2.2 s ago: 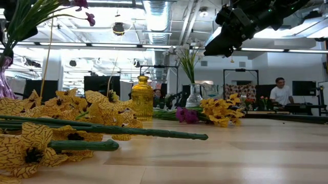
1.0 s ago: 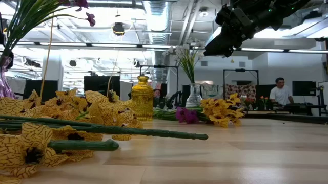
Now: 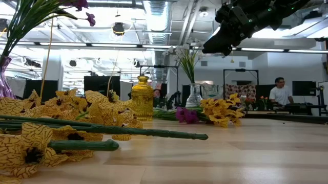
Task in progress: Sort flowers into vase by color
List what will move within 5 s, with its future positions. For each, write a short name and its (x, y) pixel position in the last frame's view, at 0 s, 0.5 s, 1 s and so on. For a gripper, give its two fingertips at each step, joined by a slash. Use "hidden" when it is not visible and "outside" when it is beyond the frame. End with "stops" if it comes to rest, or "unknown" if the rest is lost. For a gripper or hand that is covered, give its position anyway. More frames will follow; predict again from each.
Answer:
yellow flower bunch: (67, 104) (67, 104) (67, 104) (67, 104) (67, 104) (67, 104) (67, 104) (67, 104) (65, 104) (59, 98) (55, 87)
robot's left gripper: (79, 19)/(82, 12) (85, 36)/(89, 30) (96, 54)/(101, 50) (99, 79)/(104, 76) (94, 99)/(100, 96) (90, 111)/(97, 109) (89, 116)/(95, 115) (91, 117)/(98, 116) (86, 121)/(93, 121) (91, 117)/(91, 117) (94, 110)/(95, 110)

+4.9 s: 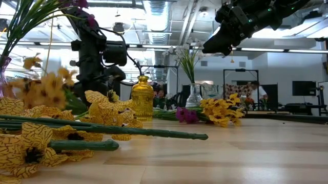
yellow flower bunch: (54, 93) (63, 67) (86, 51) (94, 44) (93, 45) (93, 45) (92, 43) (93, 41) (93, 39) (94, 38) (97, 35)
robot's left gripper: (93, 112)/(94, 112) (101, 101)/(101, 100) (117, 86)/(118, 85) (124, 80)/(125, 80) (125, 79)/(125, 79) (125, 78)/(126, 78) (125, 78)/(126, 78) (125, 82)/(126, 81) (125, 93)/(127, 92) (125, 92)/(127, 90) (124, 88)/(129, 82)
robot's right gripper: (203, 46)/(202, 52) (199, 35)/(195, 38) (167, 38)/(165, 34) (134, 53)/(134, 47) (118, 71)/(119, 63) (115, 82)/(116, 72) (116, 78)/(117, 74) (116, 77)/(116, 75) (115, 77)/(115, 74) stops

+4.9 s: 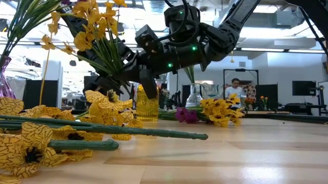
yellow flower bunch: (95, 36) (105, 30) (118, 18) (138, 10) (164, 7) (169, 8) (161, 13) (159, 19) (156, 28) (147, 37) (139, 44)
yellow glass vase: (147, 100) (148, 100) (148, 100) (148, 100) (148, 100) (148, 100) (148, 100) (148, 100) (147, 100) (140, 100) (132, 100)
robot's left gripper: (123, 91)/(128, 85) (121, 70)/(124, 64) (115, 50)/(117, 44) (113, 51)/(115, 46) (112, 55)/(114, 51) (119, 49)/(121, 44) stops
robot's right gripper: (114, 75)/(114, 74) (118, 69)/(118, 68) (120, 51)/(122, 51) (133, 22)/(134, 22) (169, 16)/(170, 18) (154, 31)/(155, 33) (152, 33)/(153, 34) (151, 41)/(152, 43) (151, 46)/(152, 47) (138, 57)/(139, 58) (128, 66)/(130, 67)

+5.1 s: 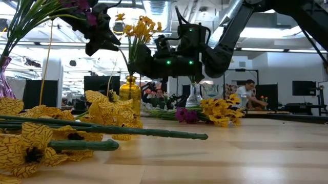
yellow flower bunch: (137, 46) (131, 49) (125, 50) (131, 52) stops
yellow flower bunch: (212, 110) (212, 110) (212, 110) (212, 110) (212, 110) (212, 110) (215, 111) (218, 112) (223, 110) (224, 106) (228, 94)
purple flower bunch: (176, 114) (176, 114) (176, 114) (176, 114) (176, 114) (176, 114) (179, 115) (181, 116) (188, 115) (190, 113) (191, 113)
robot's left gripper: (118, 50)/(119, 45) (106, 44)/(107, 39) (90, 42)/(91, 37) stops
robot's right gripper: (129, 66)/(130, 67) (122, 69)/(127, 72) (120, 71)/(128, 75) (138, 67)/(145, 70) (162, 88)/(168, 89) (174, 105)/(178, 105) (177, 107)/(181, 106) (177, 116)/(180, 115) (177, 112)/(178, 112) (179, 104)/(179, 104) (182, 95)/(182, 95)

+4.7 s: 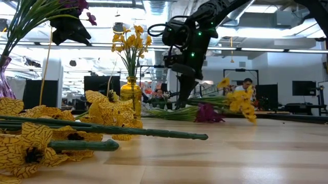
yellow flower bunch: (226, 102) (229, 89) (230, 82) (247, 76) (269, 71) (240, 75) (193, 74) (181, 97) (173, 112) stops
robot's right gripper: (181, 101)/(181, 101) (182, 91)/(182, 91) (186, 87)/(186, 87) (222, 83)/(221, 83) (249, 82)/(246, 82) (244, 84)/(241, 84) (206, 84)/(203, 83) (185, 118)/(183, 118) (172, 122)/(168, 121) (175, 120)/(159, 113) (169, 104)/(160, 94)

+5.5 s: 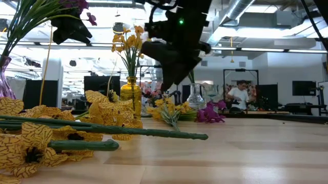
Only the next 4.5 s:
yellow flower bunch: (170, 112) (170, 112) (170, 112) (169, 113) (167, 113) (164, 106) (157, 73) (160, 23) (170, 19) (160, 5)
robot's left gripper: (89, 42)/(91, 38) (85, 45)/(87, 41) (85, 45)/(87, 41) (85, 45)/(87, 41) (85, 45)/(87, 41) (85, 45)/(87, 41) (84, 37)/(85, 33) (80, 29)/(80, 25) (80, 31)/(81, 27) (79, 33)/(80, 29)
robot's right gripper: (167, 87)/(177, 83) (159, 90)/(174, 91) (164, 99)/(179, 99) (163, 107)/(178, 109) (161, 124)/(176, 124) (167, 125)/(172, 125) (168, 100)/(169, 100) (178, 15)/(180, 16) (191, 32)/(193, 32) (158, 7)/(158, 8)

